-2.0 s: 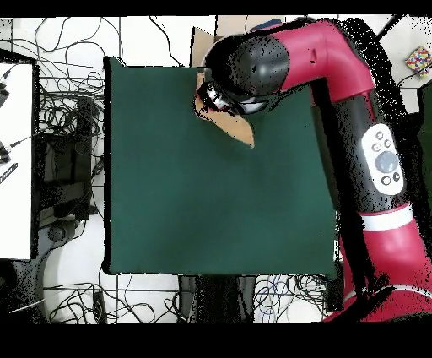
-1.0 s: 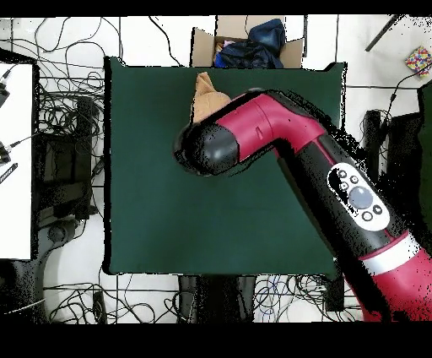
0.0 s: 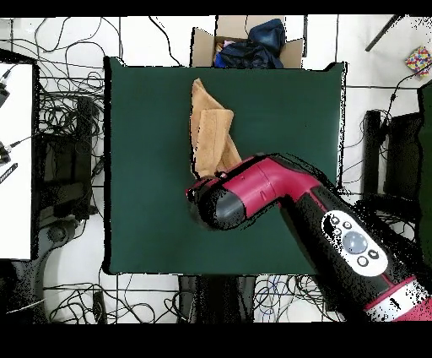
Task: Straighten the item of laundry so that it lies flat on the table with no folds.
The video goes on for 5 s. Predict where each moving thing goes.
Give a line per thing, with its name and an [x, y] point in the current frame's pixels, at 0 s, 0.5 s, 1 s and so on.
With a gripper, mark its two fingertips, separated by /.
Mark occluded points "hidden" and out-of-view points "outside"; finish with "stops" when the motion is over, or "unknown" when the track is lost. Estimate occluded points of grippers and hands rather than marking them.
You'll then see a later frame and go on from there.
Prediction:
tan towel: [211, 145] [207, 168] [202, 183] [200, 189] stops
gripper: [204, 179]/[204, 179] [196, 207]/[196, 207] [183, 226]/[183, 226] [178, 237]/[190, 233] [180, 234]/[194, 230] [177, 222]/[191, 219] [170, 193]/[184, 190] [174, 172]/[187, 170] [177, 169]/[190, 167] [193, 172]/[206, 171] [208, 174]/[221, 173]

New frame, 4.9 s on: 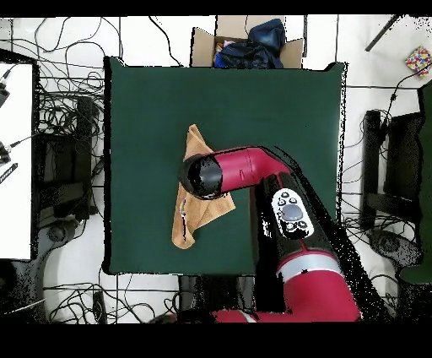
gripper: [207, 173]/[219, 173] [210, 173]/[222, 173] [208, 175]/[220, 175] [206, 174]/[218, 174] [198, 173]/[210, 172] [197, 174]/[209, 173] [193, 176]/[205, 175] [193, 176]/[205, 175] [186, 178]/[198, 176] [181, 176]/[193, 174] [180, 177]/[192, 175]

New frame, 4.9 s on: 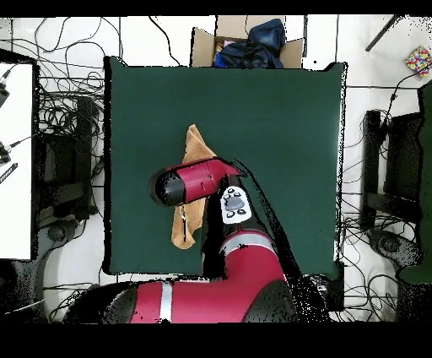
gripper: [181, 176]/[192, 175] [181, 181]/[193, 180] [182, 180]/[193, 179] [183, 179]/[194, 178] [187, 177]/[199, 176] [191, 170]/[203, 170] [191, 165]/[203, 165] [192, 169]/[204, 168] [193, 175]/[204, 175] [193, 175]/[203, 175] [198, 174]/[198, 174]

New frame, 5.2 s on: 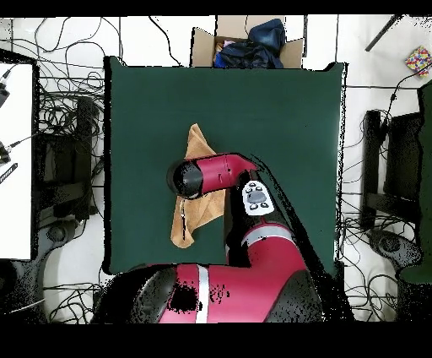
tan towel: [200, 188] [199, 188] [194, 189] [192, 188] [191, 188] [186, 187] [181, 185] [178, 184] stops
gripper: [198, 174]/[198, 174] [197, 173]/[197, 173] [194, 164]/[194, 164] [190, 161]/[190, 161] [184, 163]/[184, 163] [151, 173]/[151, 173] [131, 181]/[131, 181] [132, 181]/[132, 181] [131, 182]/[144, 181] [139, 180]/[152, 179] [165, 175]/[177, 176]

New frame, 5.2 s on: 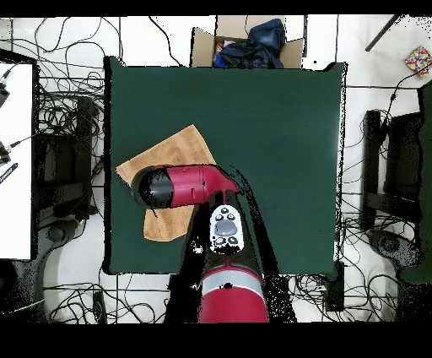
gripper: [171, 176]/[184, 176] [176, 175]/[188, 175] [189, 178]/[201, 179] [197, 194]/[210, 196] [187, 207]/[200, 209] [181, 204]/[194, 205] [185, 181]/[198, 182] [183, 161]/[196, 162] [184, 153]/[197, 155] [208, 151]/[221, 154] [227, 160]/[240, 162]

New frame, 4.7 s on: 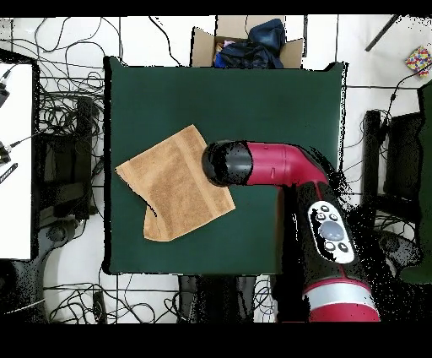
gripper: [222, 154]/[235, 156] [223, 166]/[236, 168] [206, 183]/[218, 184] [207, 190]/[220, 191] [215, 196]/[227, 196] [213, 200]/[224, 200] [209, 202]/[220, 201] [207, 204]/[219, 203] [208, 205]/[219, 203] [209, 205]/[216, 203] [212, 203]/[212, 203]

